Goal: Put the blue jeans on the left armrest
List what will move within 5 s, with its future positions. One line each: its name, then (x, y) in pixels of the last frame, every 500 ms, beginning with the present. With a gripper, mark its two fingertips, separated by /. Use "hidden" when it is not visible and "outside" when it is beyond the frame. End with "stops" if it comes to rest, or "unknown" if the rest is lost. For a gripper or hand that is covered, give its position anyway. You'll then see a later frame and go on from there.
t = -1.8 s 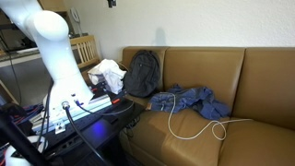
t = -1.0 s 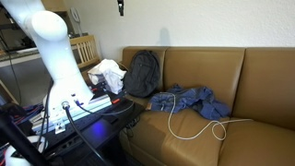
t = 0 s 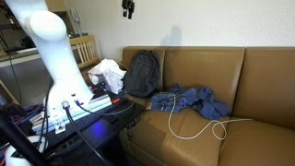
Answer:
gripper: (126, 17)/(130, 19) (129, 20)/(137, 23) (134, 22)/(142, 24) (150, 40)/(160, 42) (158, 57)/(170, 59) (164, 69)/(175, 71) (170, 88)/(181, 92) (170, 89)/(181, 94) (180, 95)/(189, 101) (179, 100)/(185, 105) (181, 102)/(183, 103)

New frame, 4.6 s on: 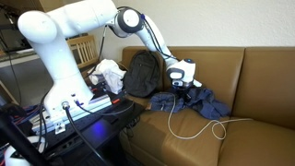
blue jeans: (190, 101) (191, 101) (194, 98) (197, 93) (198, 85) (196, 77) (190, 68) (182, 60) (163, 53) (144, 49) (125, 51)
gripper: (180, 100)/(185, 105) (181, 101)/(183, 103) (191, 85)/(192, 86) (191, 70)/(193, 70) (191, 63)/(193, 64) (187, 37)/(190, 37) (178, 26)/(180, 26) (174, 14)/(176, 14) outside outside (103, 5)/(105, 4)

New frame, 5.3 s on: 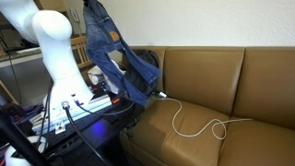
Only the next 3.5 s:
blue jeans: (115, 53) (93, 48) (95, 50) (100, 53) (104, 55) (107, 57) (109, 60) (109, 68)
gripper: (87, 6)/(88, 5) outside (81, 9)/(81, 8) (93, 20)/(92, 18) (104, 19)/(103, 18) (105, 23)/(104, 22) (103, 29)/(102, 29) (107, 38)/(106, 36)

